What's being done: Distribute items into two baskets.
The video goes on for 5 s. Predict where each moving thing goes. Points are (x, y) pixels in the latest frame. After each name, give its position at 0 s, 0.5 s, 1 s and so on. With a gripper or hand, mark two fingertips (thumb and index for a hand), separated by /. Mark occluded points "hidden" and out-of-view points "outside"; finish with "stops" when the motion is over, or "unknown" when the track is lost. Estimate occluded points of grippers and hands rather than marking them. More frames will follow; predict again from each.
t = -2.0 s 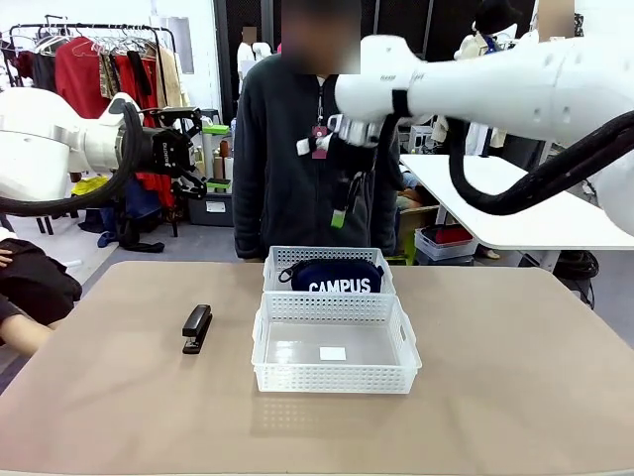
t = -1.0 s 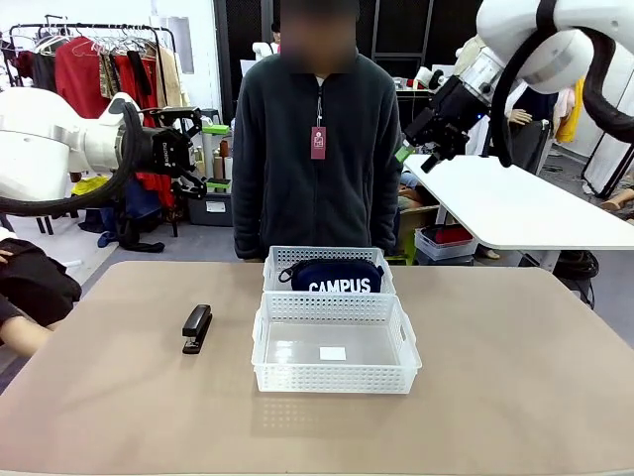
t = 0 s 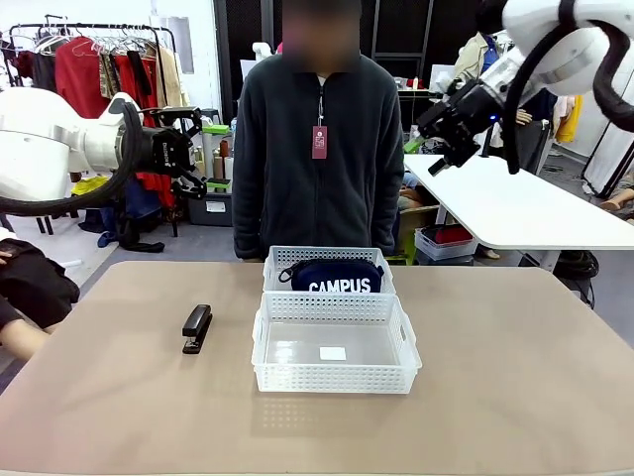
human hand: outside outside outside outside outside (248, 249)/(237, 260) (233, 254)/(212, 275) (233, 251)/(210, 275) (241, 241)/(216, 268) (244, 240)/(219, 265) (248, 238)/(223, 262)
robot's right gripper: (432, 173)/(409, 149) (459, 148)/(447, 105) (466, 173)/(463, 126) (466, 180)/(469, 133) (468, 168)/(473, 119) stops

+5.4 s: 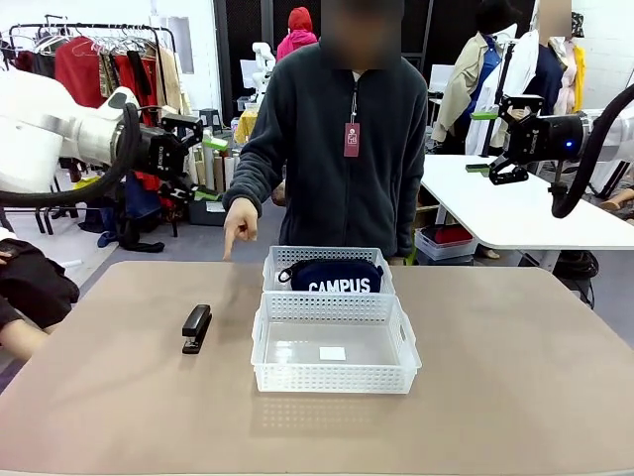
robot's left gripper: (227, 149)/(220, 192) (215, 187)/(183, 213) (211, 223)/(171, 236) (212, 223)/(173, 236) (204, 258)/(162, 264) (206, 287)/(165, 290) (214, 306)/(174, 306) (215, 308)/(174, 307) (217, 316)/(177, 314) (212, 318)/(175, 317) (200, 326)/(183, 325)

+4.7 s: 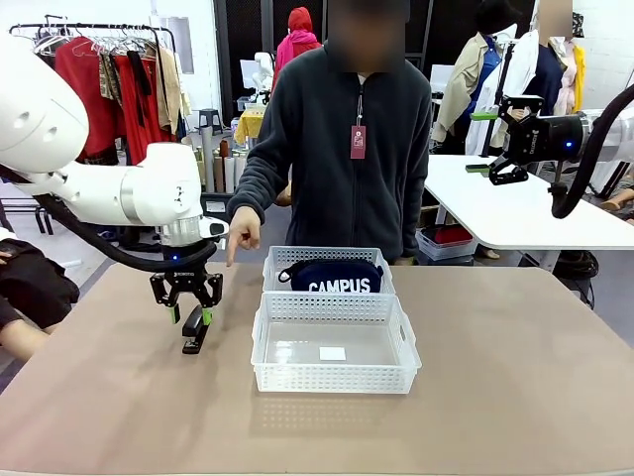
black stapler: (197, 329) (191, 330) (190, 322) (188, 293) (181, 245) (164, 191) stops
human hand: (253, 246)/(229, 266) (254, 242)/(231, 261) (268, 220)/(254, 225) (282, 258)/(274, 268) outside outside outside outside outside (282, 234)/(277, 243) (298, 225)/(292, 240)
robot's left gripper: (207, 322)/(178, 321) (198, 327)/(184, 326) (197, 320)/(183, 318) (196, 287)/(181, 286) (190, 236)/(174, 235) (176, 185)/(158, 184) stops

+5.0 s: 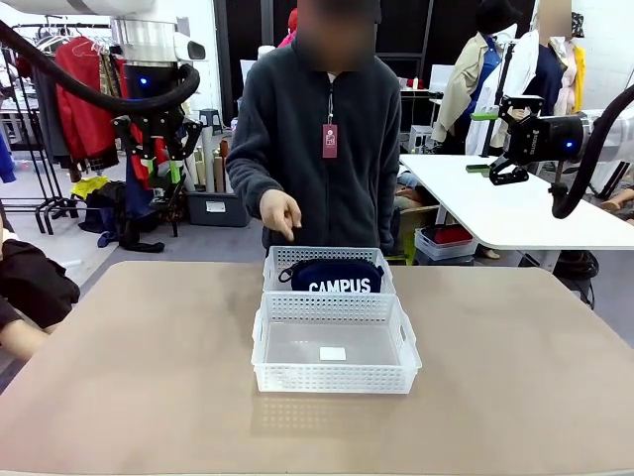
black stapler: (163, 187) (175, 190) (187, 193) (198, 195) (235, 198) (271, 200) (291, 221) (310, 242) (328, 274) (335, 295) (336, 307)
human hand: (298, 225)/(292, 240) (300, 234)/(292, 255) (301, 243)/(292, 270) (303, 252)/(292, 285) (306, 253)/(294, 286) (308, 254)/(296, 288) (308, 254)/(296, 288) (307, 254)/(295, 288) (310, 253)/(297, 288) stops
robot's left gripper: (175, 180)/(158, 180) (175, 180)/(158, 180) (176, 181)/(159, 180) (205, 193)/(191, 189) (245, 199)/(237, 192) (273, 201)/(266, 193) (274, 206)/(268, 199) (300, 241)/(296, 233) (325, 276)/(323, 266) (333, 300)/(332, 291) (334, 301)/(333, 291)

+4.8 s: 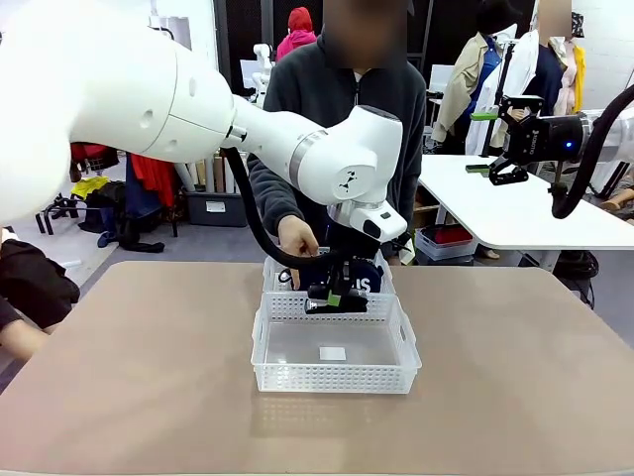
black stapler: (336, 300) (337, 316) (337, 330) (333, 336) (330, 341) stops
human hand: (313, 255)/(297, 289) (313, 258)/(296, 288) (312, 259)/(295, 285) (309, 250)/(297, 274) (302, 245)/(294, 266) (282, 254)/(274, 269) (271, 260)/(264, 272) (268, 262)/(262, 275) outside outside outside
robot's left gripper: (334, 302)/(333, 292) (336, 310)/(335, 300) (335, 334)/(335, 324) (329, 344)/(329, 334) (328, 345)/(328, 334) (328, 348)/(328, 327) (329, 347)/(329, 317) (330, 345)/(331, 314) (331, 347)/(331, 317) (340, 321)/(329, 293) (327, 282)/(298, 266)

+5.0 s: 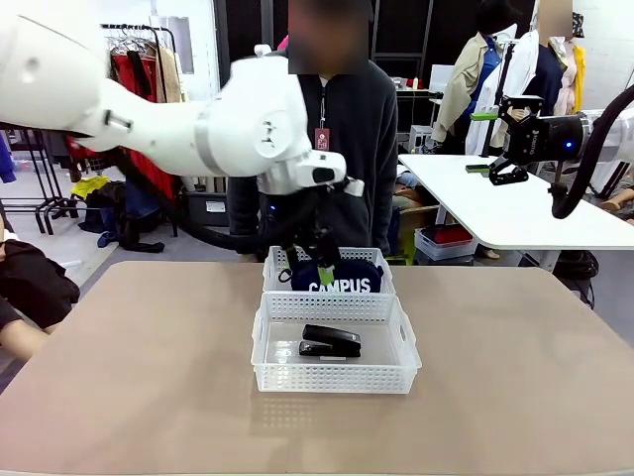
robot's left gripper: (327, 282)/(298, 266) (314, 273)/(283, 257) (314, 268)/(281, 256) (274, 191)/(240, 201) (230, 133)/(208, 163) (221, 125)/(205, 162) (218, 122)/(205, 163) (200, 110)/(202, 161) stops

